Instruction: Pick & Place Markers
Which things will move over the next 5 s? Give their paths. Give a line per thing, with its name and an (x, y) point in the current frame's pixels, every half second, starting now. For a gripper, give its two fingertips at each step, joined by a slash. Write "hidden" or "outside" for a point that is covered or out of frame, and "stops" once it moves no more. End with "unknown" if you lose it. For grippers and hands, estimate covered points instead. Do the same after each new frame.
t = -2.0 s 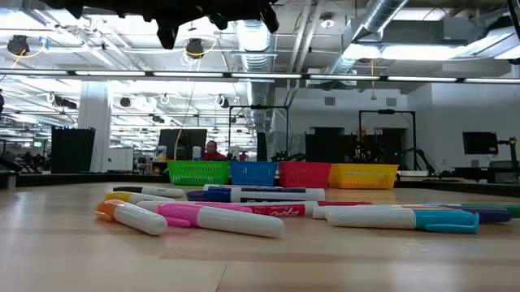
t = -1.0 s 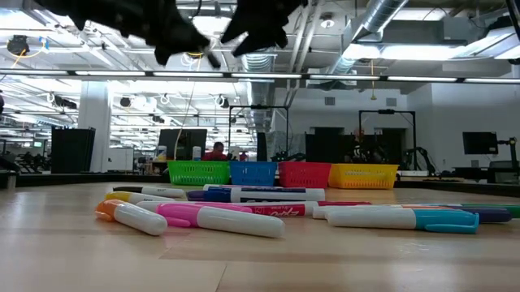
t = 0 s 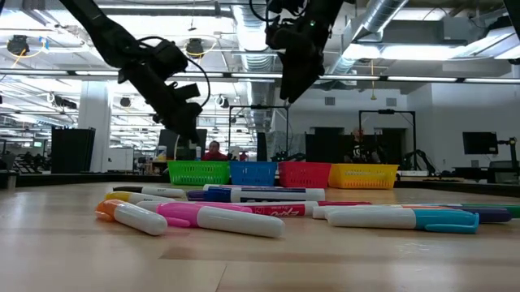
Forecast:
robot's left gripper: (195, 141)/(197, 141) (186, 148)/(192, 149) (198, 107)/(204, 106) (191, 47)/(190, 34) (151, 57)/(139, 30) (151, 48)/(145, 15) (144, 15)/outside (147, 11)/outside stops
robot's right gripper: (282, 99)/(289, 103) (285, 99)/(292, 103) (306, 106)/(313, 110) (317, 126)/(325, 130) (340, 87)/(339, 97) (314, 78)/(325, 92) (270, 127)/(278, 135) (262, 158)/(268, 162) (262, 170)/(270, 170) (250, 174)/(260, 174) (250, 191)/(261, 187)

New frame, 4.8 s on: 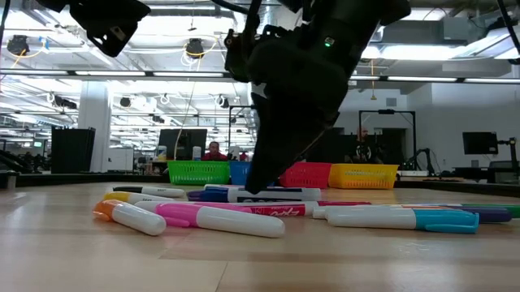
thick blue Expo marker: (261, 195) (266, 195) (269, 196) (264, 196) (265, 197) (268, 196) (271, 195) (234, 132) (210, 69) hidden hidden
robot's left gripper: (147, 11)/outside (146, 11)/outside (146, 11)/outside (147, 11)/outside (147, 11)/outside (147, 11)/outside (153, 16)/outside (155, 0)/outside outside outside outside
robot's right gripper: (251, 190)/(261, 186) (256, 195)/(264, 191) (270, 199)/(272, 198) (269, 185)/(269, 185) (263, 183)/(266, 184) (273, 209)/(276, 208) (271, 210)/(273, 210) (246, 146)/(249, 149) (187, 18)/(191, 24) outside outside

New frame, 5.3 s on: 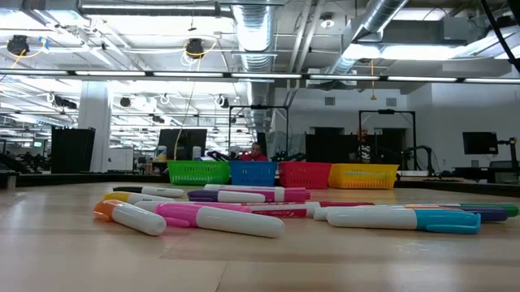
thick blue Expo marker: hidden hidden (186, 25) (185, 94) (191, 129) hidden hidden hidden hidden hidden hidden
robot's left gripper: outside outside (188, 3)/outside (195, 89)/(197, 88) (211, 121)/(213, 121) (202, 130)/(204, 131) (201, 129)/(204, 131) (187, 102)/(192, 102) (174, 148)/(176, 148) (207, 142)/(209, 143) (218, 106)/(221, 106)
robot's right gripper: outside outside (213, 12)/(226, 21) (268, 76)/(274, 78) (270, 85)/(276, 90) (271, 83)/(275, 90) (273, 83)/(276, 90) (280, 85)/(283, 92) (276, 80)/(278, 89) stops

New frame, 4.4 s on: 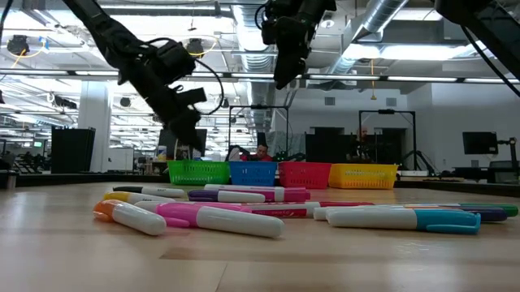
thick pink Expo marker: (257, 193) (257, 193) (257, 193) (257, 193) (257, 193) (257, 193) (257, 193) (257, 193) (256, 193) (263, 194) (262, 132)
robot's left gripper: (200, 149)/(202, 150) (220, 115)/(222, 116) (210, 63)/(212, 60) (193, 51)/(191, 45) (164, 18)/(155, 5) (170, 43)/(161, 26) (171, 48)/(163, 31) (166, 43)/(156, 25) (166, 43)/(156, 24) (166, 42)/(156, 24) (170, 45)/(159, 30)
robot's right gripper: (275, 80)/(278, 89) (275, 80)/(277, 89) (278, 62)/(279, 79) (253, 36)/(258, 56) (266, 68)/(271, 80) (277, 156)/(277, 158) (316, 167)/(306, 162) (258, 166)/(264, 167) (290, 208)/(292, 205) (301, 208)/(301, 207) (299, 140)/(300, 142)

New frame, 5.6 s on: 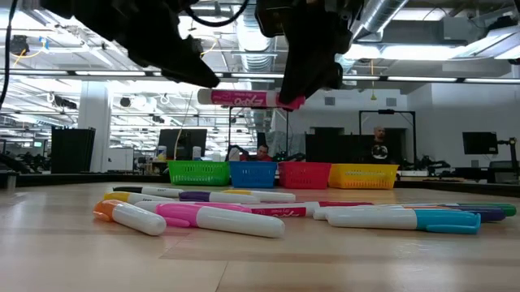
thick pink Expo marker: (251, 98) (247, 89) (240, 83) (233, 78) (234, 81) (221, 88) (198, 97) (203, 134) hidden hidden hidden
robot's left gripper: (217, 84)/(210, 77) (221, 94)/(214, 90) (221, 97)/(211, 92) (218, 95)/(213, 93) (218, 97)/(214, 96) (217, 92)/(214, 92) (186, 97)/(186, 98) (198, 138)/(197, 140) (195, 149)/(195, 153) (199, 136)/(200, 142) (191, 57)/(190, 48)
robot's right gripper: (284, 103)/(286, 107) (285, 91)/(287, 96) (275, 85)/(276, 91) (266, 82)/(268, 88) (266, 82)/(268, 90) (290, 63)/(291, 92) (277, 43)/(287, 57) (285, 81)/(295, 85) (284, 81)/(293, 87) (290, 81)/(299, 88) (276, 63)/(289, 76)

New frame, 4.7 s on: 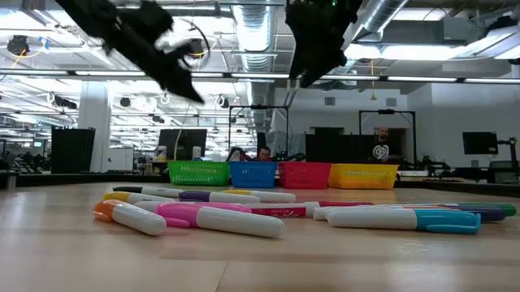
thin red Expo marker: (297, 209) (297, 209) (297, 209) (297, 209) (297, 209) (297, 183) (277, 74) (277, 15) (292, 41) (296, 81) (298, 123)
robot's left gripper: (200, 102)/(204, 104) (174, 33)/(167, 17) (133, 25)/outside (140, 36)/outside (141, 30)/outside (142, 29)/outside outside outside (149, 20)/(142, 8) (161, 48)/(162, 40) (165, 59)/(168, 53)
robot's right gripper: (291, 79)/(302, 87) (263, 38)/(275, 61) (311, 45)/(313, 71) (309, 103)/(305, 120) (283, 219)/(284, 214) (291, 212)/(291, 211) (263, 69)/(264, 71) (274, 5)/(276, 7) (283, 43)/(284, 44) (292, 85)/(293, 86) (299, 152)/(301, 152)

